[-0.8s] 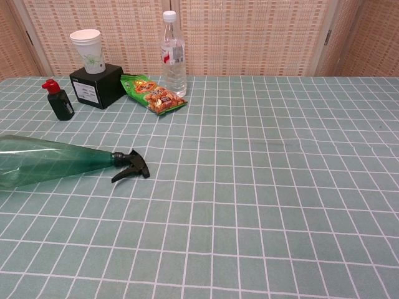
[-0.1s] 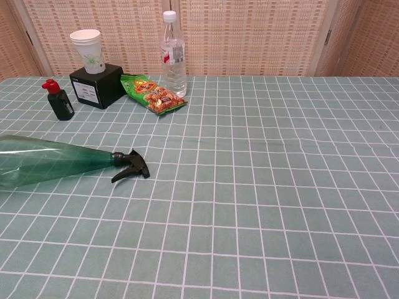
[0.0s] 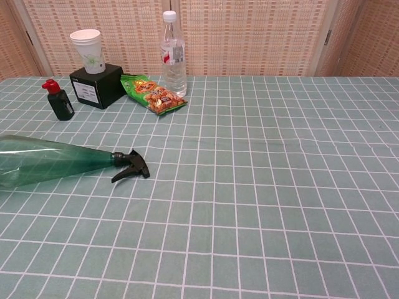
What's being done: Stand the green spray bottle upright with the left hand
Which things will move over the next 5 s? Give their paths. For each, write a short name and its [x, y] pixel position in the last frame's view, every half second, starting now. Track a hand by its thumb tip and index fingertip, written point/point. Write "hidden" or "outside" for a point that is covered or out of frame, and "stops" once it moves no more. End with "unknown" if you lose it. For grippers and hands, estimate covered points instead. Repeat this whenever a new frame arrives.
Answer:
green spray bottle: [55, 161] [55, 161] [55, 161] [55, 161] [55, 161] [55, 161] [55, 161] [55, 161] [54, 162] [52, 156] [80, 134]
left robot hand: outside outside [63, 140]/[91, 83] [73, 162]/[100, 114] [67, 168]/[90, 122] [70, 180]/[89, 133] [72, 180]/[93, 130] [73, 185]/[93, 138] [73, 184]/[90, 147] [74, 176]/[90, 141] [101, 147]/[109, 111]

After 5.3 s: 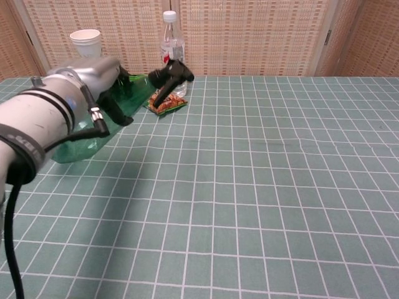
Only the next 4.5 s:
green spray bottle: [112, 113] [112, 55] [81, 47] [80, 82] [97, 97] [106, 99] [103, 99] [99, 99] stops
left robot hand: [132, 121]/[129, 82] [125, 29]/[103, 7] [80, 17]/[56, 2] [85, 69]/[64, 46] [105, 89]/[86, 61] [115, 90]/[95, 59] [113, 88]/[94, 50] [95, 87]/[82, 48] [72, 85]/[65, 55] outside

